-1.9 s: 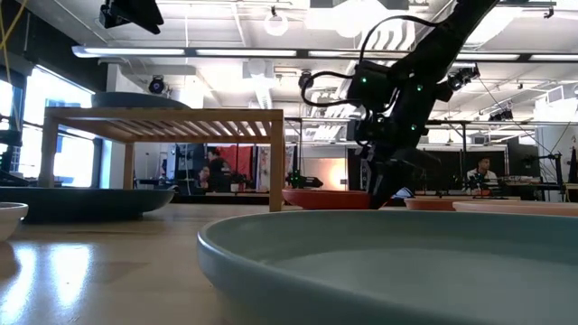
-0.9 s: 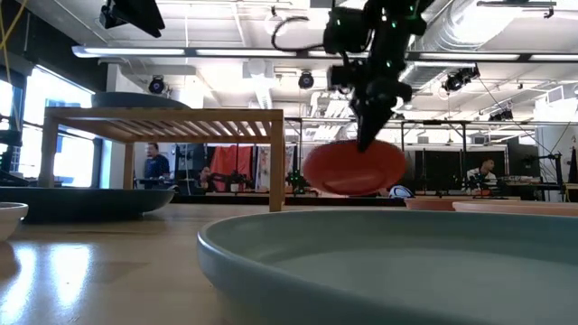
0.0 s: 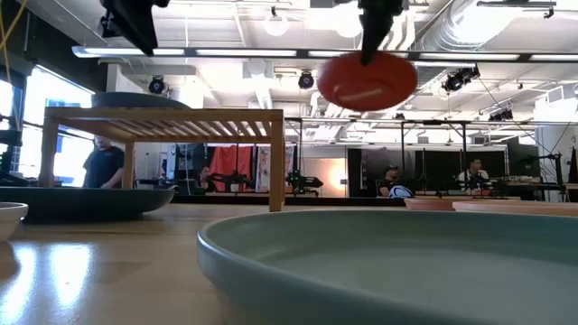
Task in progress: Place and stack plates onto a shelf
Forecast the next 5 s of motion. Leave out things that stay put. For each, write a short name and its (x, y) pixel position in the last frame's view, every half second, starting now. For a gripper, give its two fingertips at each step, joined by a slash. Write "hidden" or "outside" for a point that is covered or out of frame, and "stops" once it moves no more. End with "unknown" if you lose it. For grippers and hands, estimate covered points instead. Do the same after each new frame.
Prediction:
red plate: (368, 80) (345, 46) (313, 43) (295, 41) (292, 43) (286, 43) (273, 45) (259, 49) (245, 53) (222, 55) (189, 64)
robot's left gripper: (153, 55)/(156, 50) (156, 62)/(161, 56) (177, 52)/(183, 44) (204, 58)/(211, 51) (223, 65)/(230, 58) (225, 73)/(233, 66) (228, 71)/(231, 69) (229, 71)/(230, 70) (209, 72)/(210, 71) (172, 59)/(173, 58) (143, 62)/(144, 62)
robot's right gripper: (361, 64)/(361, 64) (357, 24)/(357, 24) (349, 26)/(349, 26) (344, 24)/(344, 24) (341, 29)/(341, 29) (331, 32)/(331, 32) (320, 26)/(320, 26) (321, 27)/(319, 27) (337, 33)/(326, 31) (344, 31)/(332, 29) (349, 32)/(339, 32)

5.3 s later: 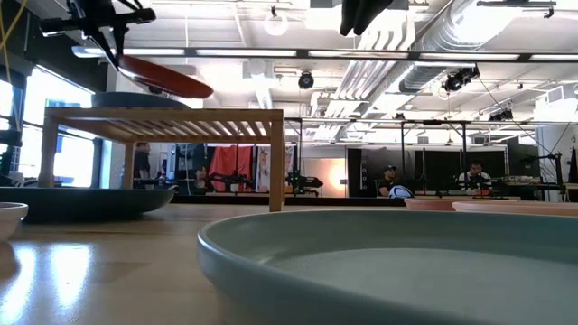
red plate: (165, 78) (144, 86) (147, 90) (147, 91) (148, 91) (149, 93) (149, 97) stops
robot's left gripper: (120, 69)/(121, 69) (97, 73)/(98, 73) (104, 81)/(105, 81) (102, 81)/(104, 81) (102, 82)/(111, 81) (91, 79)/(102, 79) (94, 80)/(105, 80) (123, 69)/(131, 65) (142, 49)/(147, 41) (141, 34)/(144, 25) (136, 30)/(138, 21)
robot's right gripper: (356, 34)/(346, 35) (358, 32)/(347, 34) (358, 33)/(347, 34) (358, 33)/(347, 34) (358, 33)/(348, 34) (358, 33)/(347, 34) (357, 32)/(346, 34) (359, 33)/(351, 37) (418, 80)/(415, 87) (480, 94)/(479, 103) (529, 89)/(548, 92)

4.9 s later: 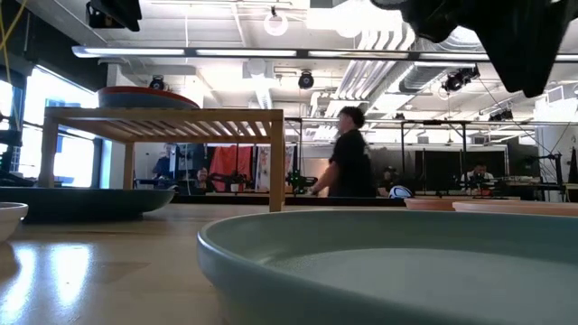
pink plate: hidden hidden hidden hidden hidden hidden hidden (573, 32) (519, 42) (439, 53) (371, 54)
robot's left gripper: (137, 31)/(139, 22) (130, 23)/(131, 13) (130, 24)/(130, 14) (130, 24)/(130, 14) (130, 24)/(130, 14) (130, 25)/(131, 15) (130, 25)/(131, 15) (130, 24)/(131, 15) (130, 24)/(131, 15) (130, 24)/(131, 15) (135, 29)/(136, 20)
robot's right gripper: (520, 91)/(535, 95) outside outside outside outside outside outside outside outside outside (347, 5)/(347, 5)

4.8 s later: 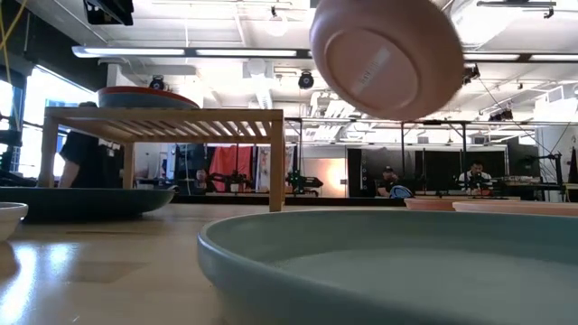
pink plate: (387, 53) (347, 56) (313, 49) (279, 42) (266, 40) (266, 42) (266, 43) (266, 45) (263, 46) (247, 50) (221, 62)
robot's left gripper: (130, 25)/(131, 15) (137, 31)/(138, 23) (132, 34)/(136, 25) (145, 51)/(157, 44) (184, 46)/(195, 38) (203, 59)/(214, 51) (211, 70)/(222, 62) (217, 70)/(220, 68) (219, 69)/(219, 69) (203, 73)/(203, 73) (182, 73)/(182, 73)
robot's right gripper: (358, 1)/(358, 1) (337, 26)/(337, 26) (325, 43)/(325, 43) (308, 37)/(308, 37) (310, 38)/(310, 38) (313, 38)/(313, 38) (313, 38)/(313, 38) (314, 38)/(314, 38) (314, 42)/(314, 42) (312, 46)/(307, 43) (324, 61)/(319, 58)

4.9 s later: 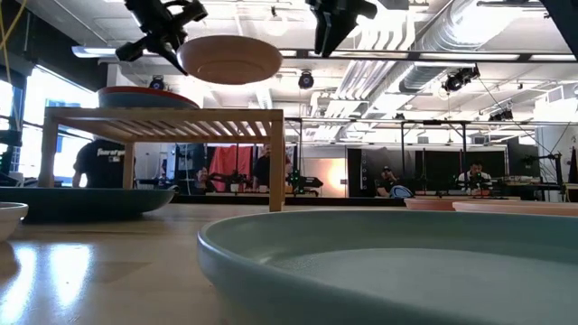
pink plate: (229, 60) (187, 70) (157, 79) (155, 89) (155, 93) (154, 95) stops
robot's left gripper: (189, 74)/(189, 74) (144, 71)/(144, 71) (107, 69)/(107, 69) (111, 80)/(111, 80) (110, 82)/(112, 82) (103, 83)/(114, 83) (101, 84)/(114, 84) (86, 82)/(97, 84) (88, 90)/(99, 92) (89, 92)/(99, 94) (84, 72)/(95, 72)
robot's right gripper: (323, 58)/(317, 55) (325, 65)/(320, 63) (325, 65)/(319, 64) (325, 65)/(319, 64) (325, 65)/(320, 64) (325, 66)/(320, 64) (324, 65)/(319, 64) (324, 65)/(319, 64) (324, 65)/(319, 64) (324, 65)/(319, 64) (337, 68)/(334, 69)

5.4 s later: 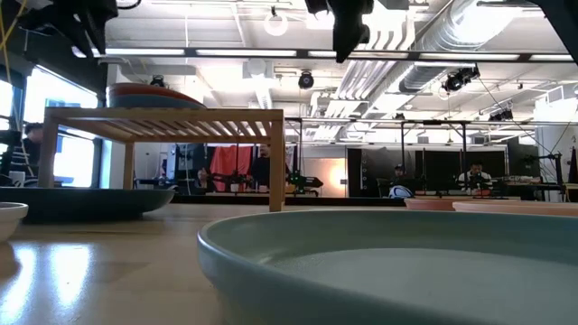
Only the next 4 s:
robot's left gripper: (94, 58)/(102, 54) (122, 40)/(126, 32) (113, 29)/(116, 19) (100, 22)/(103, 11) (92, 40)/(97, 31) (53, 54)/(54, 45) (16, 84)/(9, 79) (16, 90)/(3, 87) (6, 128)/outside
robot's right gripper: (336, 51)/(338, 61) (335, 28)/(343, 39) (328, 8)/(341, 21) (326, 11)/(337, 22) (332, 21)/(336, 31) (341, 29)/(339, 37) stops

